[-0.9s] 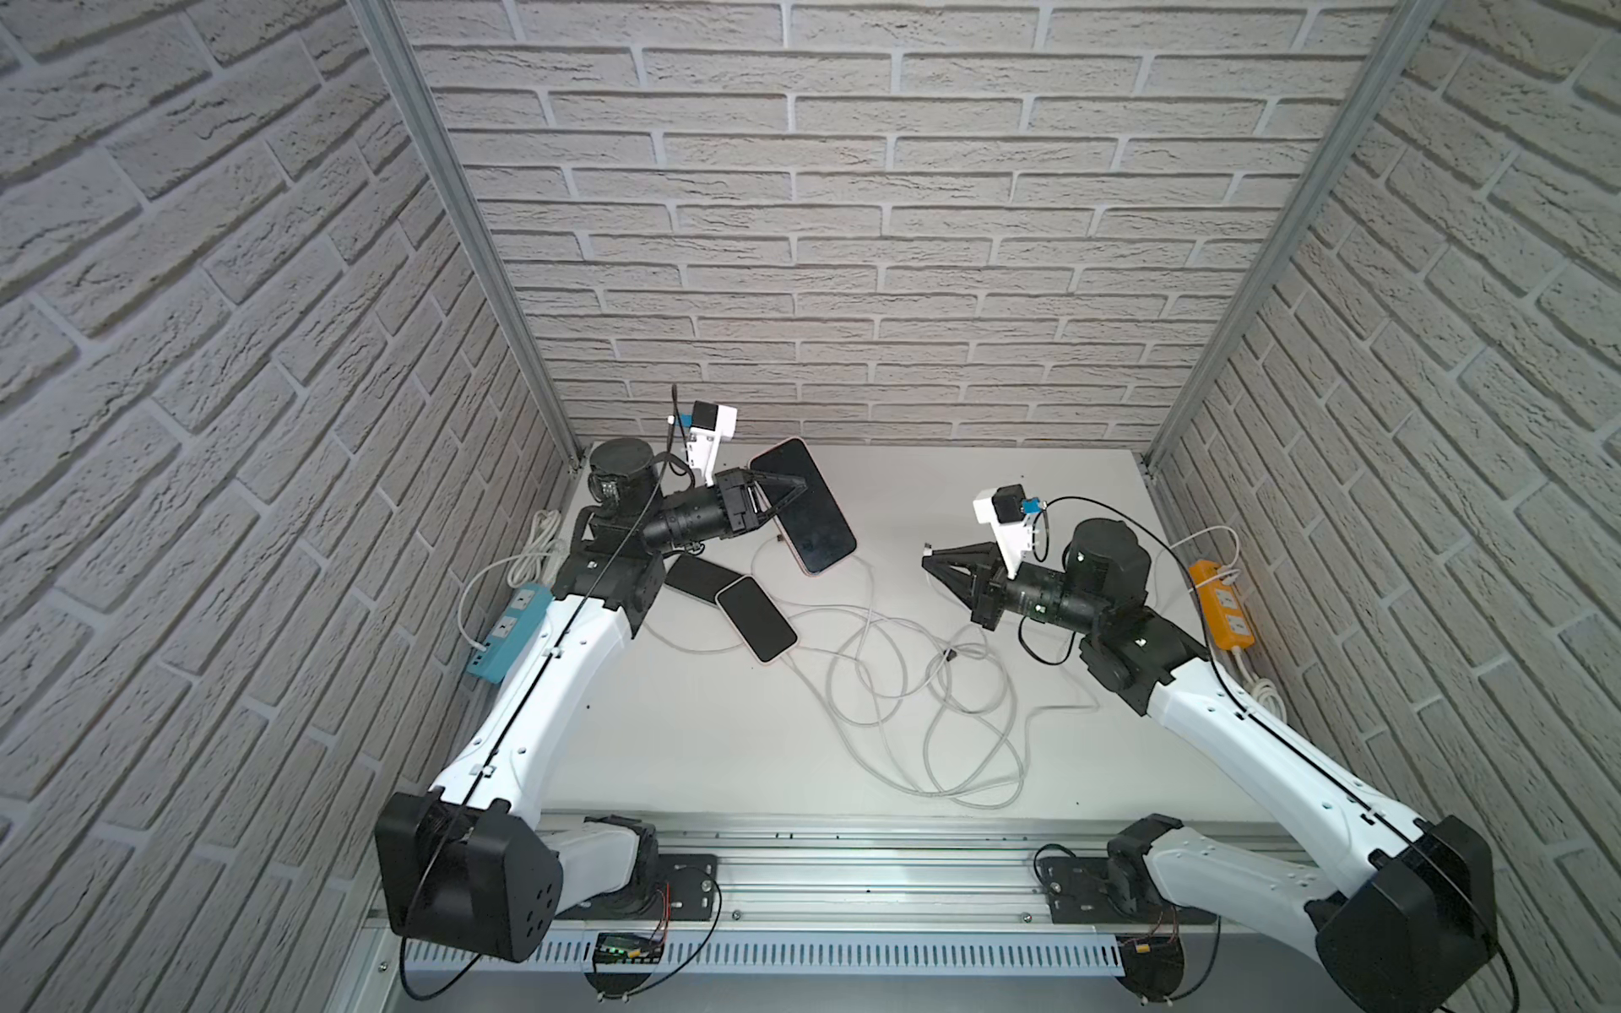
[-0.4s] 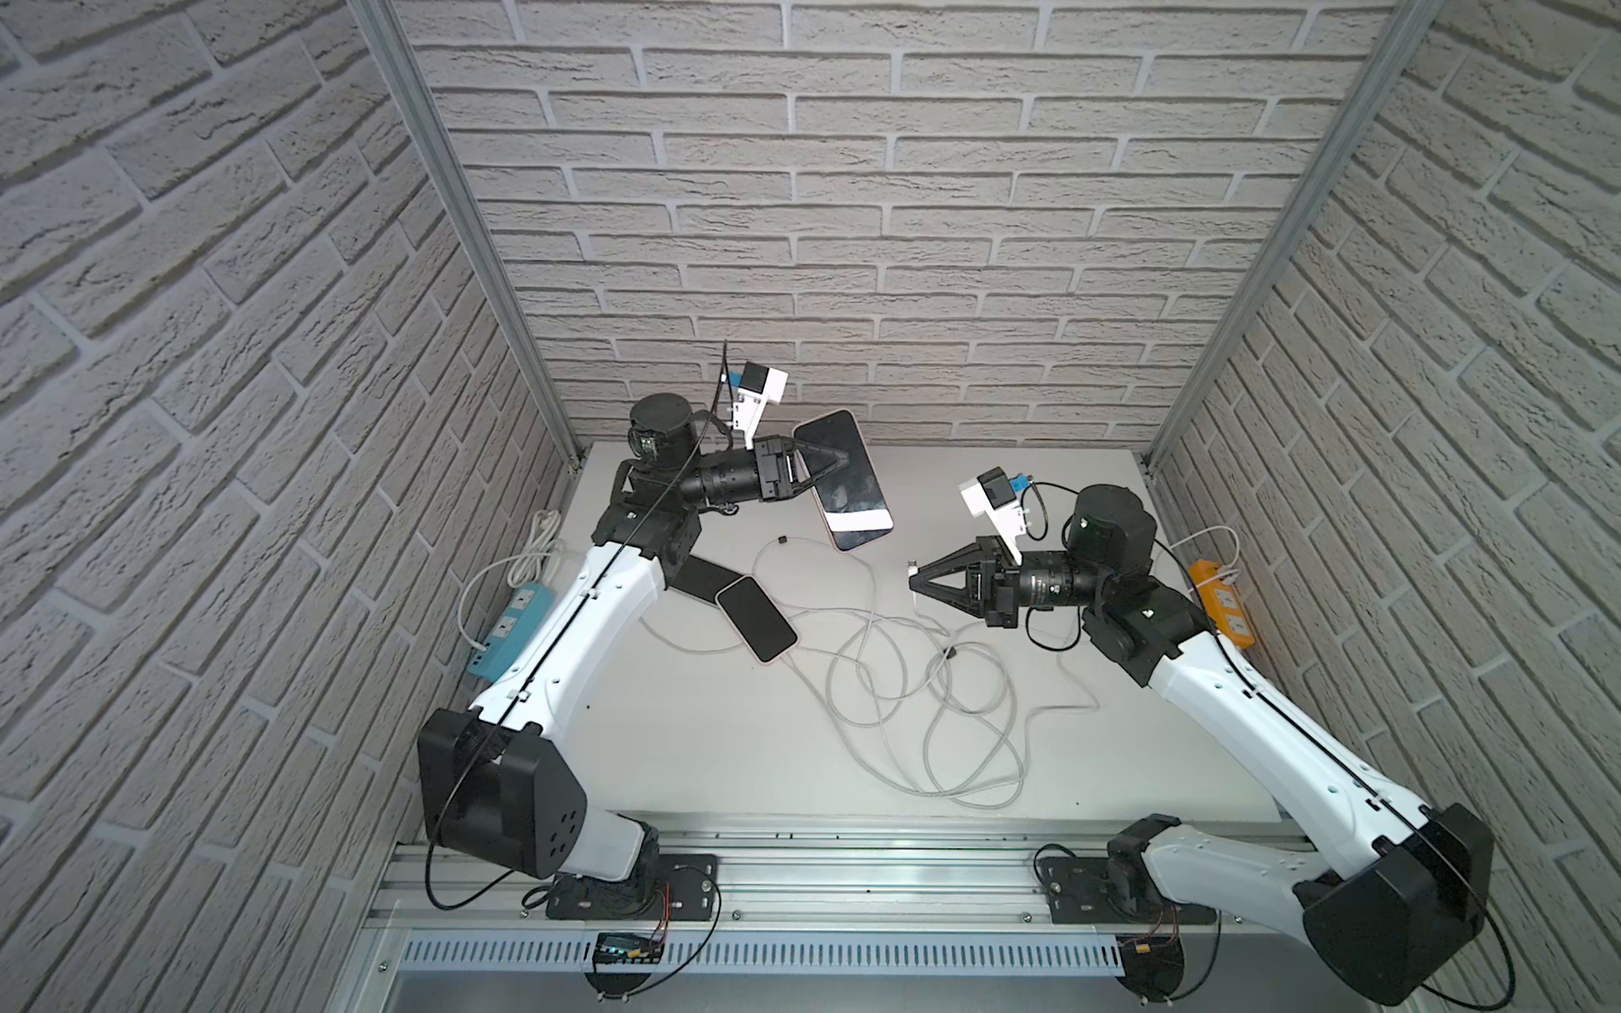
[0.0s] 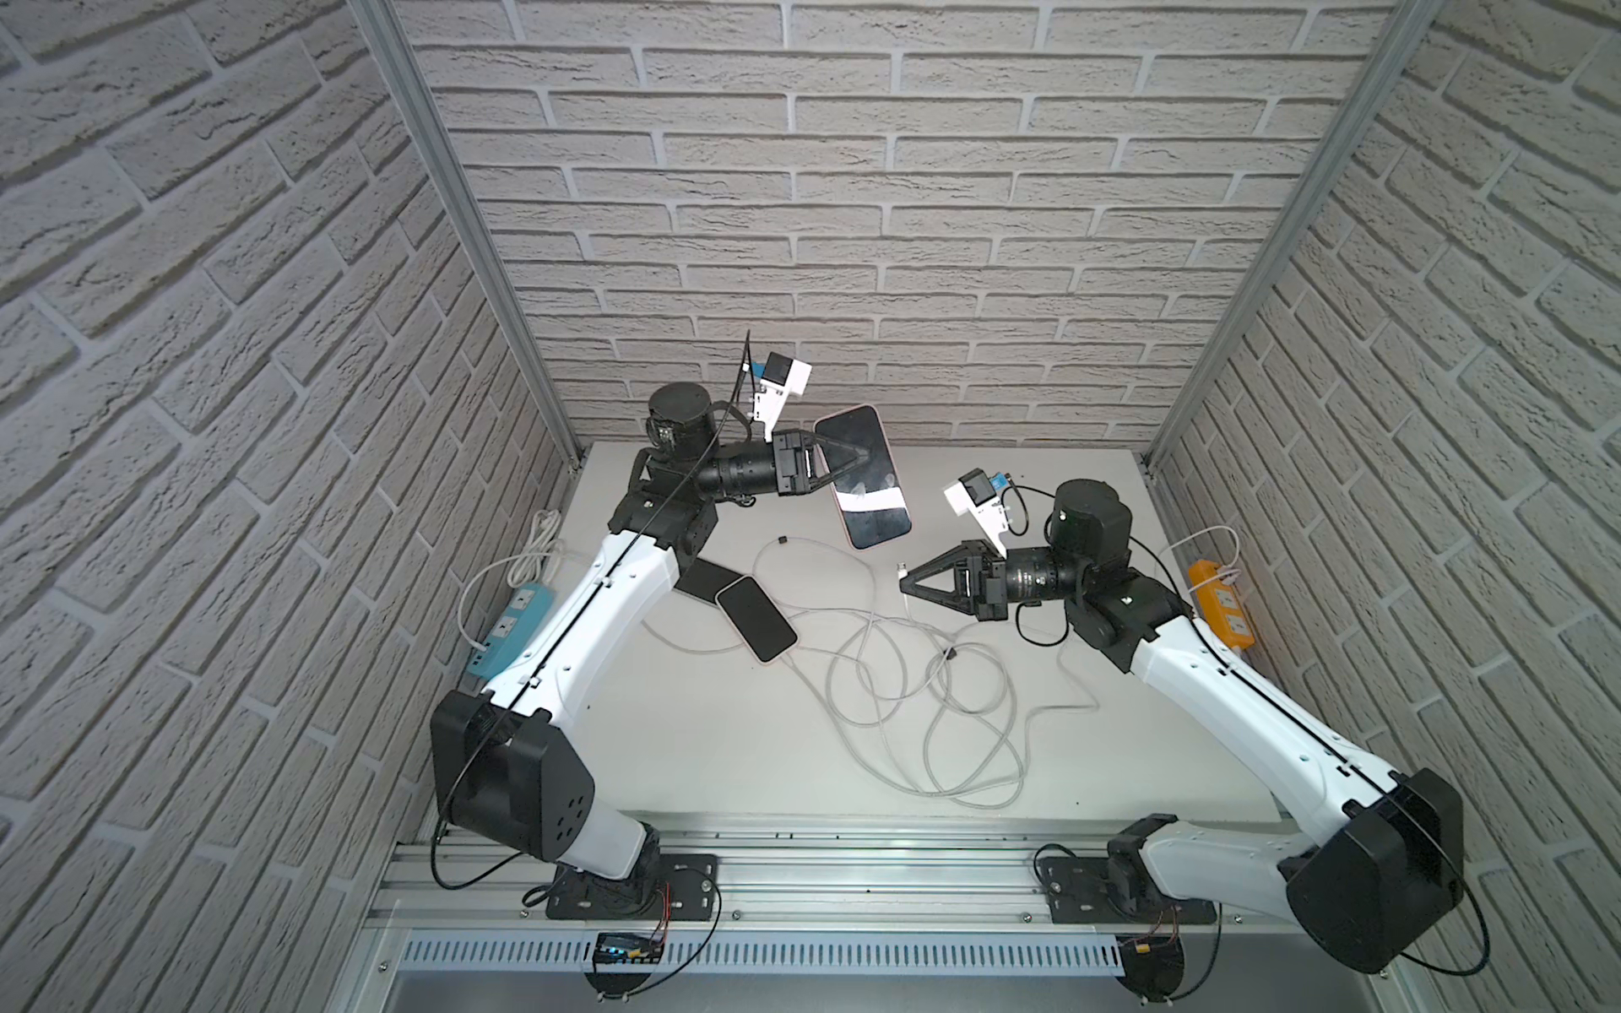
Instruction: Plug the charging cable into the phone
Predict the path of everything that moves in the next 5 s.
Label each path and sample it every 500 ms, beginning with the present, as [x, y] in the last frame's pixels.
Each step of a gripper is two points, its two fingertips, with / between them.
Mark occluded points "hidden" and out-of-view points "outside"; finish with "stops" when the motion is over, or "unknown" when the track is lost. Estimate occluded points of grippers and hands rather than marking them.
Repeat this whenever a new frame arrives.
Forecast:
black smartphone with pinkish rim: [861, 476] [871, 481] [871, 481] [876, 489] [876, 496] [876, 501] [870, 522] [854, 561] [856, 590] stops
left gripper: [869, 453]/[859, 466] [879, 458]/[869, 471] [879, 458]/[869, 471] [884, 466]/[874, 479] [887, 474]/[874, 486] [887, 479]/[874, 491] [874, 497]/[864, 508] [844, 527]/[834, 545] [848, 514]/[823, 560] [717, 544]/[702, 544] [692, 577]/[671, 570]
right gripper: [899, 580]/[899, 588] [889, 567]/[889, 575] [889, 567]/[889, 575] [892, 575]/[892, 582] [892, 580]/[892, 588] [892, 580]/[892, 588] [910, 556]/[908, 580] [933, 582]/[923, 599] [935, 582]/[927, 595] [1021, 547]/[1016, 557] [1061, 613]/[1054, 633]

